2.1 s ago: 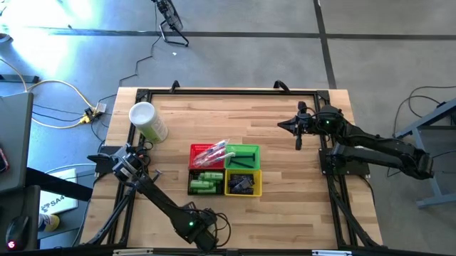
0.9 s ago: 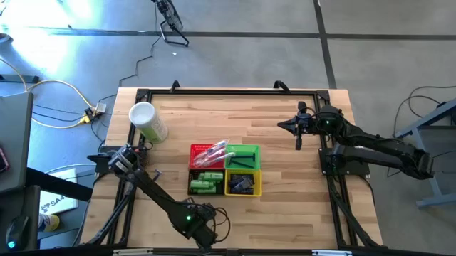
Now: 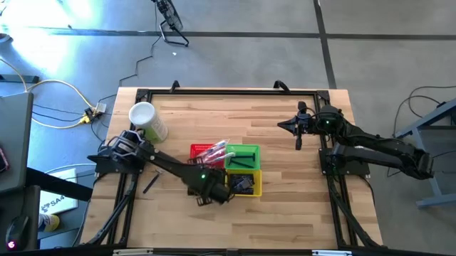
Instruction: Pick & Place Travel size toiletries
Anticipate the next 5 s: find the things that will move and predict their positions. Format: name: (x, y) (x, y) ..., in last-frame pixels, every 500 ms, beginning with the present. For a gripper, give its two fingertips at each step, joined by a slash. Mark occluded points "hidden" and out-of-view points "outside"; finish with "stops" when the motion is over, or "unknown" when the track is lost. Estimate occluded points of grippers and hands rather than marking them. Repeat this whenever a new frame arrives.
robot's left gripper: (199, 174)/(201, 183) (205, 174)/(207, 183) (204, 176)/(206, 184) (204, 174)/(206, 186) (184, 172)/(188, 183) (187, 175)/(191, 186) (196, 165)/(198, 177) (193, 171)/(195, 184) (187, 179)/(185, 191) (168, 183)/(168, 192) (152, 180)/(156, 187)

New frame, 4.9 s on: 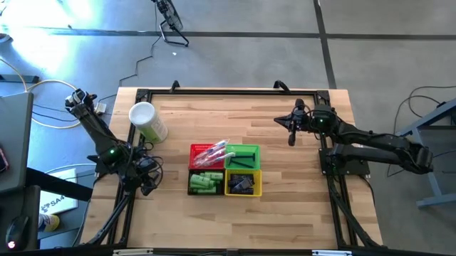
robot's left gripper: (153, 180)/(157, 187) (151, 182)/(155, 189) (153, 182)/(157, 189) (153, 183)/(158, 190) (155, 183)/(160, 189) (156, 185)/(161, 190) (157, 187)/(163, 192) (157, 186)/(163, 191) (163, 193)/(168, 196) (164, 193)/(165, 193) (151, 183)/(151, 183)

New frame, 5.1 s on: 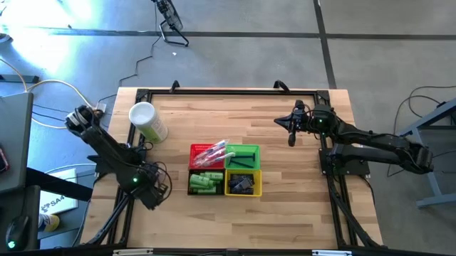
robot's left gripper: (150, 183)/(150, 183) (150, 181)/(150, 181) (162, 183)/(162, 183) (159, 180)/(159, 180) (159, 180)/(160, 180) (163, 171)/(168, 178) (162, 172)/(168, 180) (166, 166)/(170, 175) (165, 172)/(169, 180) (162, 183)/(166, 190) (171, 172)/(172, 181)

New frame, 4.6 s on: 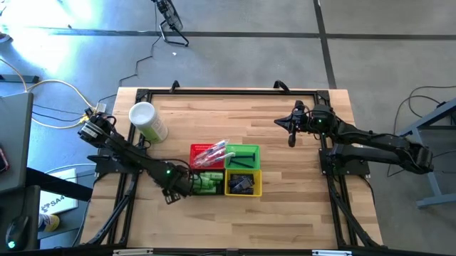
robot's left gripper: (165, 180)/(169, 188) (169, 172)/(170, 181) (168, 175)/(169, 184) (172, 175)/(173, 183) (180, 179)/(182, 187) (182, 180)/(184, 187) (174, 176)/(177, 184) (168, 176)/(170, 184) (163, 177)/(166, 185) stops

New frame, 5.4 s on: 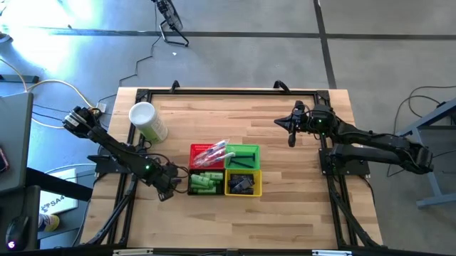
black disposable razor: (169, 182) (169, 182) (174, 180) (173, 179) (173, 179) (172, 179) (173, 179) (180, 177) (186, 175) (198, 167) (219, 151)
robot's left gripper: (164, 180)/(167, 187) (164, 180)/(166, 188) (163, 182)/(166, 189) (163, 182)/(167, 189) (159, 183)/(165, 190) (160, 186)/(163, 189) (161, 187)/(162, 188) (163, 183)/(164, 184) (186, 165)/(187, 166) (210, 150)/(211, 151) (228, 141)/(228, 143)
robot's right gripper: (274, 121)/(274, 121) (274, 121)/(274, 121) (274, 121)/(274, 121) (274, 121)/(274, 121) (274, 122)/(274, 122) (274, 122)/(274, 122) (274, 122)/(274, 122) (274, 122)/(274, 122) (273, 125)/(273, 124) (273, 126)/(273, 126) (272, 132)/(272, 132)

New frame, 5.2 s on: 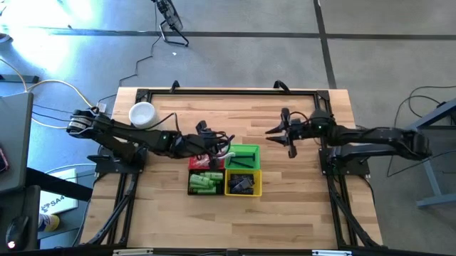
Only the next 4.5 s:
black disposable razor: (227, 144) (227, 144) (227, 144) (227, 144) (227, 144) (227, 145) (236, 147) (248, 153) (250, 156) (248, 158)
robot's left gripper: (228, 141)/(228, 142) (228, 141)/(228, 143) (228, 141)/(228, 143) (227, 141)/(228, 143) (227, 141)/(228, 143) (226, 138)/(228, 144) (221, 133)/(223, 140) (217, 133)/(219, 138) stops
robot's right gripper: (267, 137)/(266, 133) (251, 141)/(250, 132) (232, 147)/(230, 138) (228, 145)/(227, 140) (228, 142)/(227, 141) (228, 143)/(227, 142) (238, 141)/(238, 140) (247, 150)/(247, 149) (245, 154)/(245, 152) (241, 157)/(239, 147)

